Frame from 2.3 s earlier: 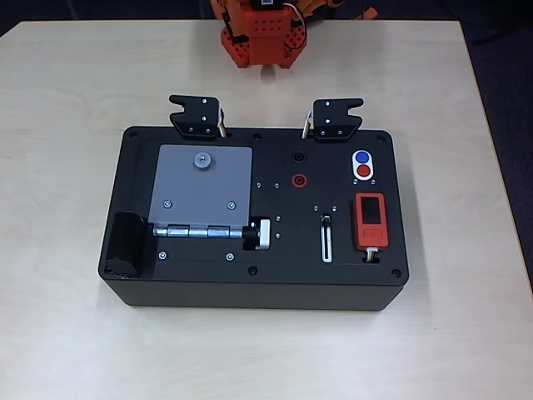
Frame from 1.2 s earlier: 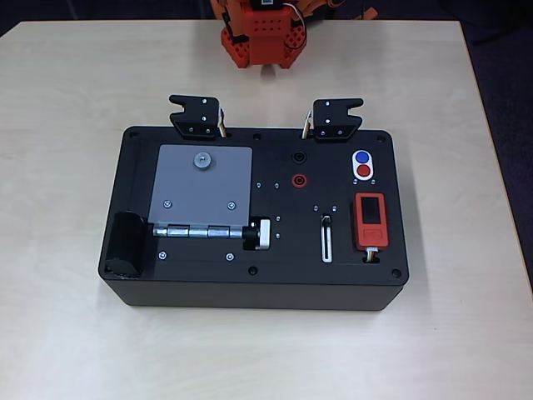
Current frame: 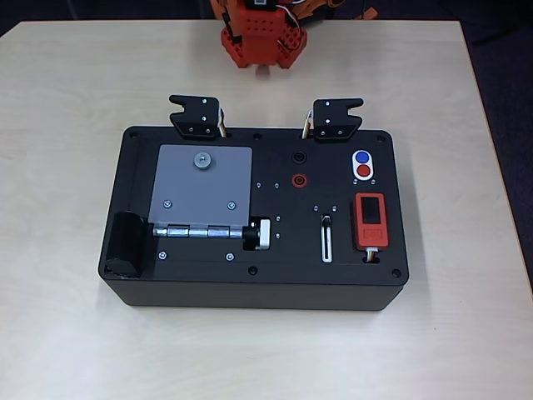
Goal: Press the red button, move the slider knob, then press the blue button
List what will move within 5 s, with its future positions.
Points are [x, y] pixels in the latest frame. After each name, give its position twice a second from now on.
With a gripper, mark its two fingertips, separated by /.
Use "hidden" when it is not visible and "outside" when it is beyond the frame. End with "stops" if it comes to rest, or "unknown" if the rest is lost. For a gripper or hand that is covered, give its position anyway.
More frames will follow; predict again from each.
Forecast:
gripper: outside outside outside outside outside outside [419, 19]/[415, 21] [391, 67]/[283, 92] [374, 61]/[234, 90] [366, 115]/[230, 145] [361, 117]/[227, 148]

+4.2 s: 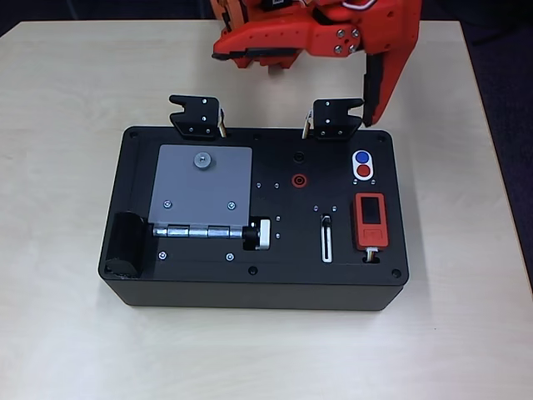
gripper: [372, 84]/[233, 113] [362, 116]/[227, 147] [360, 117]/[226, 147] [364, 124]/[229, 153] [368, 137]/[239, 166] [373, 142]/[249, 169] [367, 139]/[244, 167] [364, 145]/[241, 172] [366, 143]/[241, 173] [358, 159]/[238, 195] [342, 195]/[307, 201]

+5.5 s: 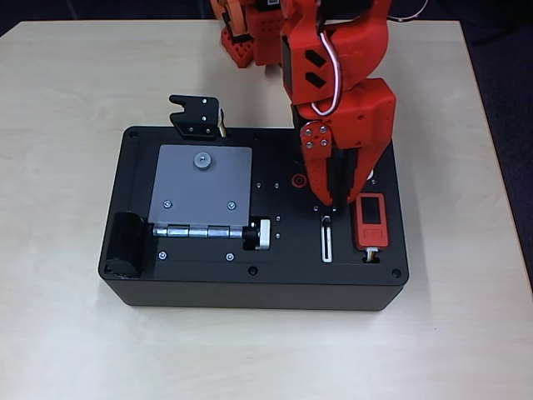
black slider knob: [326, 221] [326, 221] [326, 221] [326, 235] [327, 247] [327, 252] stops
gripper: [346, 199]/[345, 199] [339, 202]/[339, 202] [335, 209]/[335, 209] [331, 219]/[331, 219] [321, 242]/[321, 242] [322, 247]/[322, 247] [319, 223]/[315, 223] [347, 193]/[271, 197] [367, 149]/[255, 156] [361, 136]/[247, 143] [368, 136]/[256, 144]

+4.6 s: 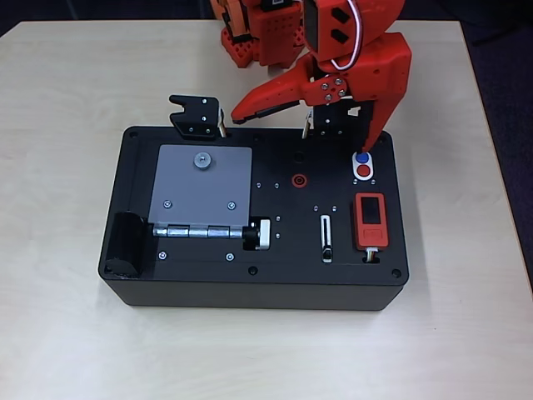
gripper: [361, 135]/[246, 141] [367, 137]/[255, 145] [369, 138]/[259, 147] [369, 139]/[260, 149] [366, 144]/[258, 154] [366, 146]/[259, 157] [366, 139]/[258, 154] [358, 154]/[283, 169] [353, 141]/[351, 141] [307, 123]/[307, 124] [276, 128]/[276, 128]

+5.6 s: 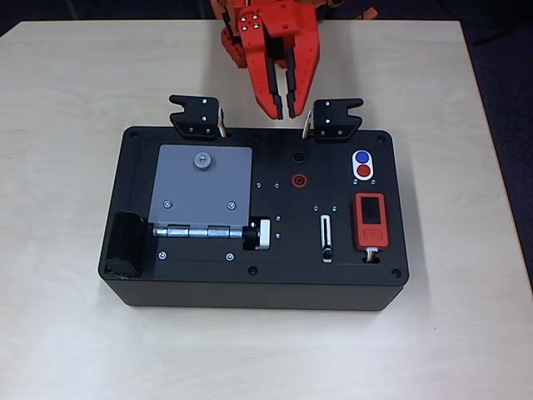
gripper: [288, 129]/[286, 129] [293, 58]/[293, 58] outside outside outside stops

